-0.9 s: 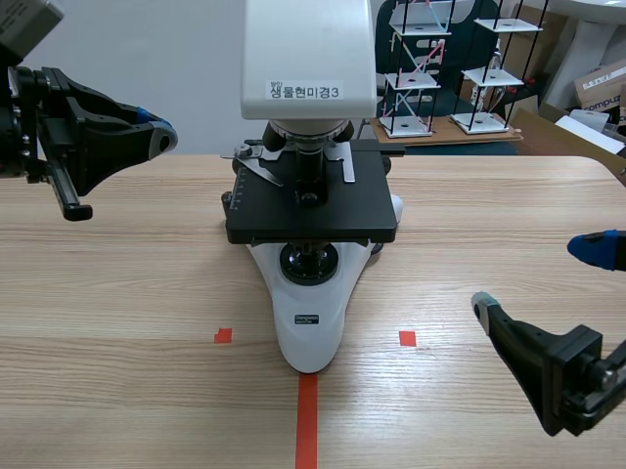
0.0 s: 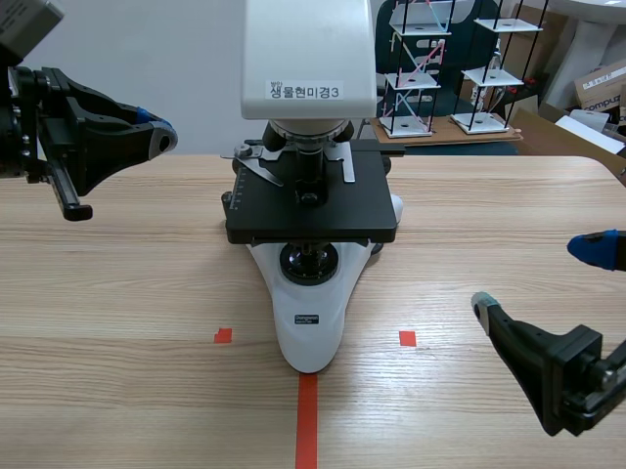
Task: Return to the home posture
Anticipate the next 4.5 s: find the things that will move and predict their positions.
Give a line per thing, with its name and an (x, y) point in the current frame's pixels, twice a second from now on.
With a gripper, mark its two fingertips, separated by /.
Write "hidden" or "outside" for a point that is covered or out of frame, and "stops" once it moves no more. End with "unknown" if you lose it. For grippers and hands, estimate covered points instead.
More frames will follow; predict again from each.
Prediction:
robot's left gripper: (167, 132)/(167, 132) (167, 138)/(167, 138) (56, 177)/(56, 177) outside outside outside stops

